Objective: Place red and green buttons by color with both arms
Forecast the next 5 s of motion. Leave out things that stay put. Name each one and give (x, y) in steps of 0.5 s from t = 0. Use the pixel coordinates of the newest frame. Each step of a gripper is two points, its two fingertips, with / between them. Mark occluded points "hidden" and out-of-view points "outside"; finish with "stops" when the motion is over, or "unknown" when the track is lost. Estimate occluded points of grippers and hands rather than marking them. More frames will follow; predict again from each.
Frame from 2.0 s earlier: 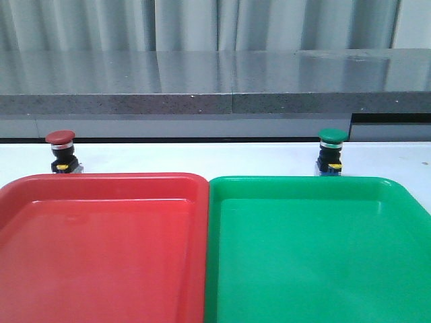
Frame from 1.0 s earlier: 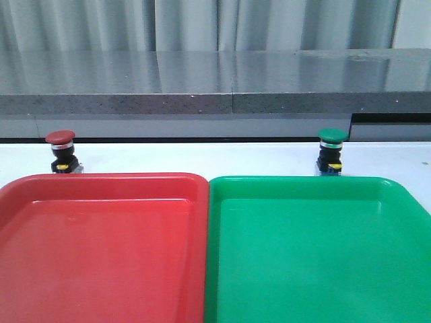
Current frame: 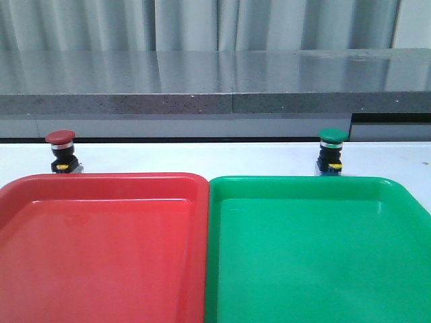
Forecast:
red mushroom push button: (64, 153) (64, 153) (64, 153) (64, 153) (64, 153) (64, 152) (55, 102) (59, 118) (71, 155) (82, 192) (83, 192)
robot's left gripper: outside outside outside/(49, 86) (41, 135)/(86, 129) (59, 162)/(101, 157) (70, 161)/(90, 159) (59, 91)/(80, 85) (74, 136)/(98, 130) (84, 172)/(108, 166) (87, 196)/(111, 190) (77, 197)/(122, 187)

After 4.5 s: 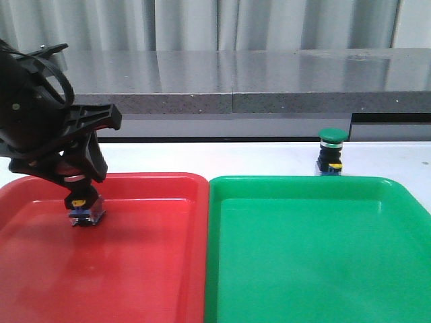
robot's left gripper: (87, 196)/(111, 190) (77, 197)/(122, 187) (44, 75)/(89, 58) outside outside stops

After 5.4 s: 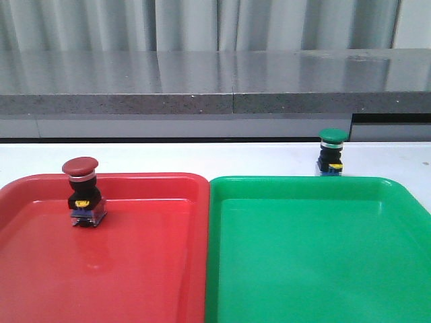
green mushroom push button: (331, 153) (331, 153) (331, 153) (331, 153) (331, 153) (331, 153) (331, 153) (331, 153) (331, 153) (331, 148) (329, 109)
robot's right gripper: outside outside outside outside outside outside (329, 57)/(380, 66) (302, 133)/(346, 139) (302, 148)/(342, 153) (308, 143)/(332, 146) (302, 89)/(327, 93)

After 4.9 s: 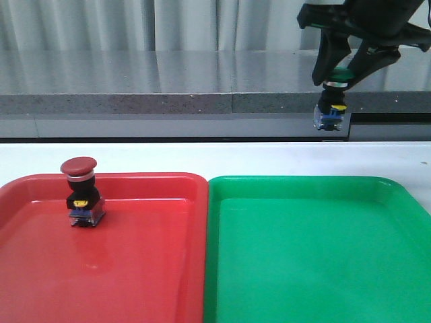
green mushroom push button: (333, 100) (310, 146) (319, 189) stops
robot's right gripper: (308, 92)/(334, 95) (281, 134)/(308, 137) (292, 180)/(320, 182) (290, 181)/(322, 184) (281, 163)/(328, 168) (313, 69)/(364, 73) outside outside outside outside outside

